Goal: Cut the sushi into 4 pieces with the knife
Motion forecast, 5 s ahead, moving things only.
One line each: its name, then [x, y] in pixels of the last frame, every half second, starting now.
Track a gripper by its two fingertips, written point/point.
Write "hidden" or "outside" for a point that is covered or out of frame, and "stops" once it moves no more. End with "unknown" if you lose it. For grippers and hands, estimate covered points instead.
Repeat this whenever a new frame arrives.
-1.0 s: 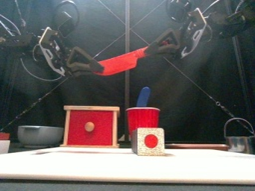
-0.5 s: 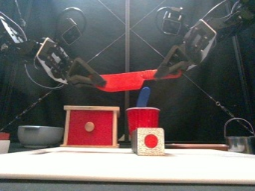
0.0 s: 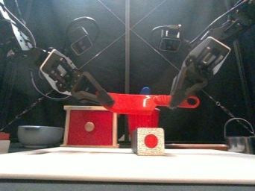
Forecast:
red plastic knife: [146, 103] [149, 114] [151, 118] [151, 118] [151, 118] [151, 119] [151, 122] [151, 130] [152, 137] [153, 130] [153, 123]
left gripper: [114, 104]/[112, 102] [117, 115]/[115, 113] [119, 121]/[117, 119] [119, 121]/[117, 119] [118, 121]/[116, 119] [117, 122]/[116, 120] [116, 128]/[115, 126] [116, 136]/[115, 134] [117, 142]/[116, 140] [118, 135]/[116, 133] [118, 127]/[117, 125]
right gripper: [171, 108]/[169, 106] [175, 121]/[173, 119] [178, 123]/[175, 121] [179, 124]/[176, 122] [179, 124]/[176, 123] [179, 125]/[176, 123] [179, 126]/[176, 125] [179, 135]/[176, 133] [179, 144]/[176, 142] [181, 136]/[178, 135] [183, 128]/[180, 127]

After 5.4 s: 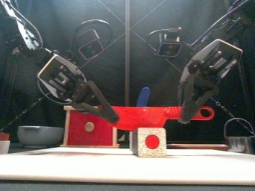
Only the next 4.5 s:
red plastic knife: [154, 117] [155, 118] [158, 140] [157, 139] [154, 122] [155, 113] [159, 123] [162, 135] [163, 141] [162, 140]
left gripper: [118, 121]/[117, 119] [116, 123]/[116, 121] [118, 146]/[117, 144] [119, 145]/[118, 143] [117, 129]/[117, 127] [115, 122]/[115, 120] [115, 131]/[115, 129] [117, 143]/[117, 141] [119, 148]/[118, 146] [119, 148]/[118, 145]
right gripper: [184, 122]/[181, 121] [187, 125]/[183, 123] [190, 147]/[186, 146] [186, 146]/[183, 144] [181, 126]/[178, 125] [186, 117]/[182, 116] [194, 131]/[189, 129] [197, 144]/[192, 142] [198, 149]/[193, 147] [195, 149]/[191, 147]

